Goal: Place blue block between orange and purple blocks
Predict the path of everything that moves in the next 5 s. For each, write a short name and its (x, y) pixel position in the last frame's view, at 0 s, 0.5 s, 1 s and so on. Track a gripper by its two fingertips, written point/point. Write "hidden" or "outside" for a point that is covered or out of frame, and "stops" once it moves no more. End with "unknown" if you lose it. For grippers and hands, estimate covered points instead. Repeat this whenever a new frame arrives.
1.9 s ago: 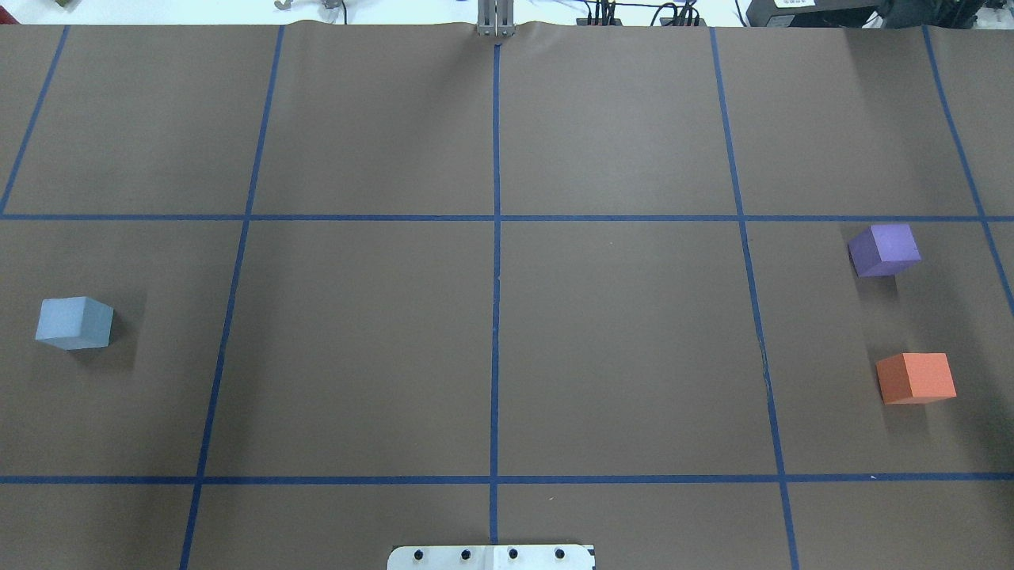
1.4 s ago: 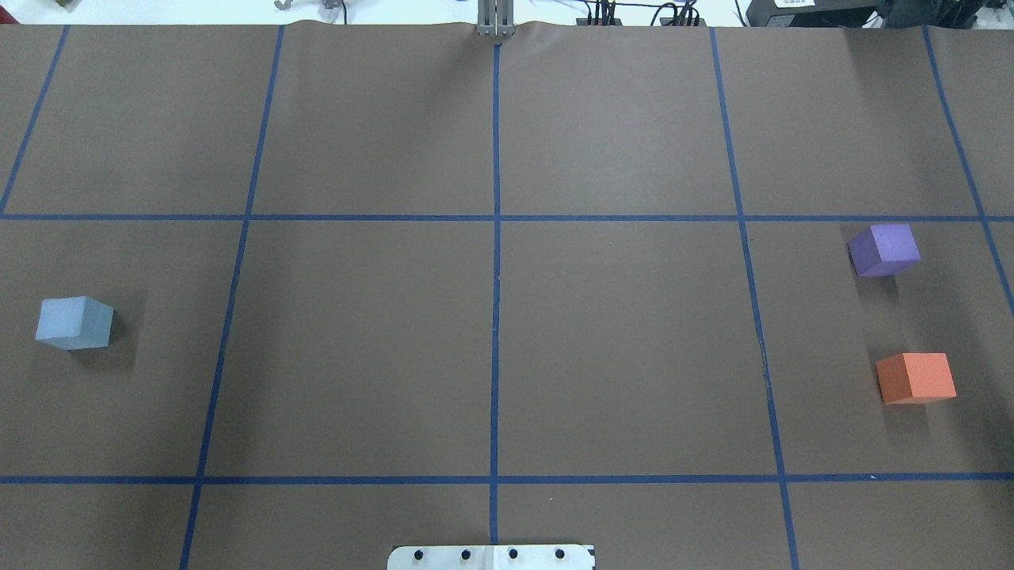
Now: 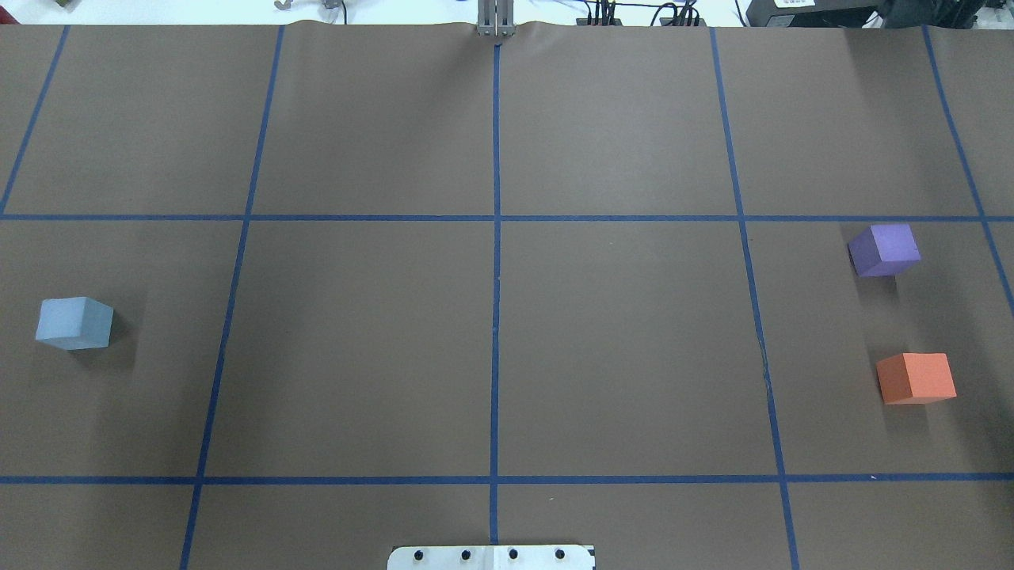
light blue block: (74, 323) (74, 323) (74, 323) (74, 323) (74, 323) (73, 323) (72, 324) (72, 324) (76, 323) (171, 324) (310, 327)
robot's left gripper: outside outside/(46, 287) (16, 301)/(74, 300) (34, 318)/(92, 316) (30, 327)/(94, 323) (37, 324)/(98, 320) (48, 320)/(107, 315) (46, 323)/(105, 317) (51, 328)/(102, 322) (101, 310)/(141, 301) (277, 309)/(317, 301)

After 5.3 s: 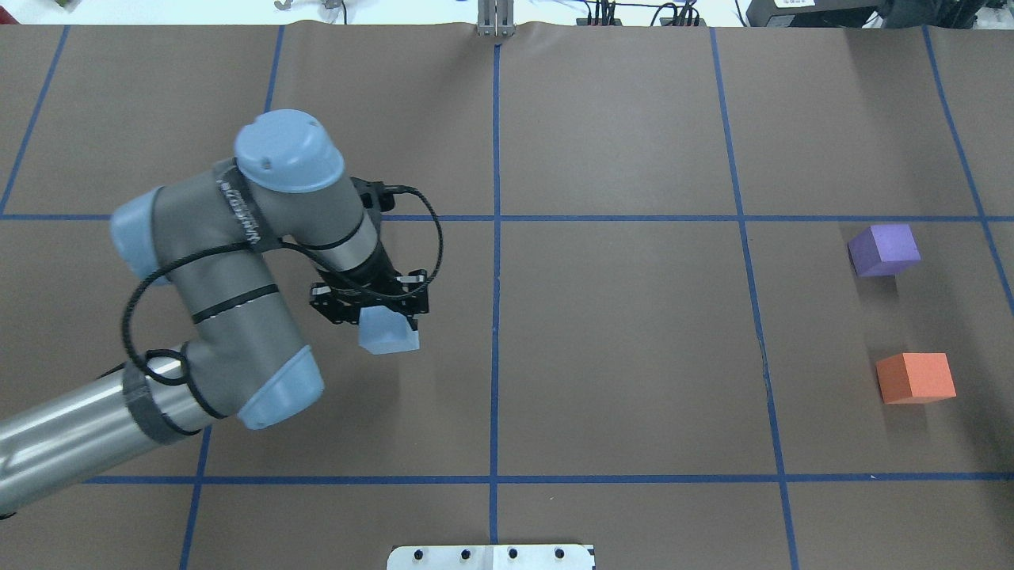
light blue block: (388, 328) (498, 319) (547, 314) stops
robot's left gripper: (369, 327)/(410, 323) (500, 316)/(539, 314) (527, 320)/(565, 319) (526, 308)/(581, 308) (530, 289)/(590, 288) (480, 264)/(545, 258) (361, 283)/(427, 276) (343, 274)/(409, 266) (313, 270)/(379, 260) stops
robot's right gripper: outside outside outside outside outside (904, 261)/(955, 248) (742, 251)/(797, 252) (576, 284)/(630, 287) (524, 291)/(579, 292) (529, 287)/(586, 283) (525, 306)/(581, 299)

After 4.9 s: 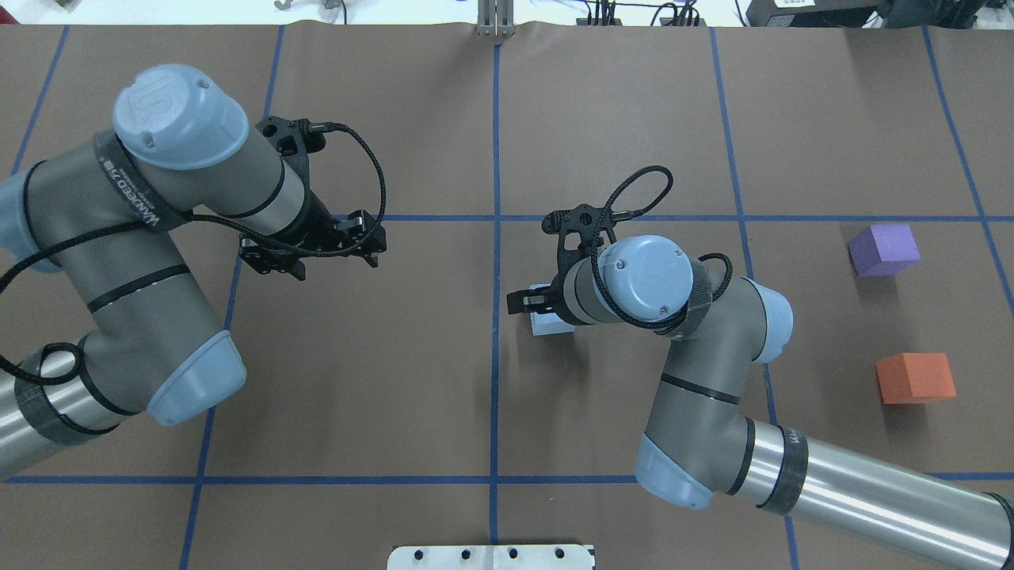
light blue block: (553, 309) (553, 309) (553, 308) (562, 300) (695, 269) (846, 258) (904, 283) (921, 301) (918, 305) (906, 311) (900, 312)
robot's right gripper: (524, 302)/(581, 296) (528, 309)/(583, 299) (527, 309)/(576, 298) (537, 300)/(575, 291) (661, 264)/(702, 261) (810, 249)/(852, 248) (876, 276)/(917, 277) (893, 293)/(934, 294) (893, 297)/(931, 298) (881, 305)/(917, 304) (875, 305)/(911, 303)

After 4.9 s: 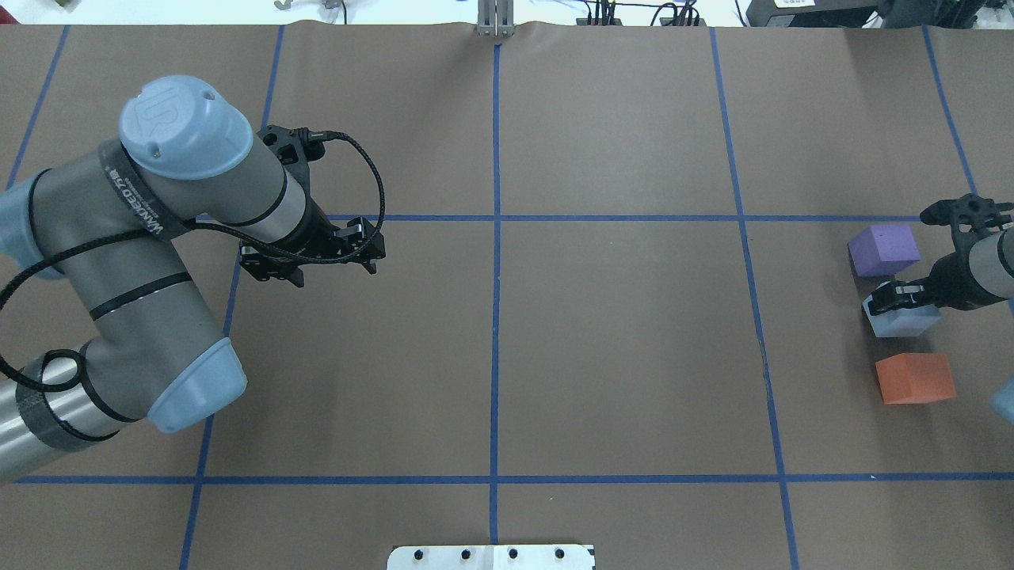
robot's left gripper: (304, 280)/(370, 268) (305, 279)/(370, 268) (307, 279)/(373, 266) (275, 274)/(342, 262) (105, 248)/(178, 250) outside outside outside outside outside outside
robot's right gripper: (876, 306)/(912, 304) (871, 304)/(917, 301) (870, 299)/(924, 295) (914, 267)/(970, 266) (1011, 231)/outside outside outside outside outside outside outside

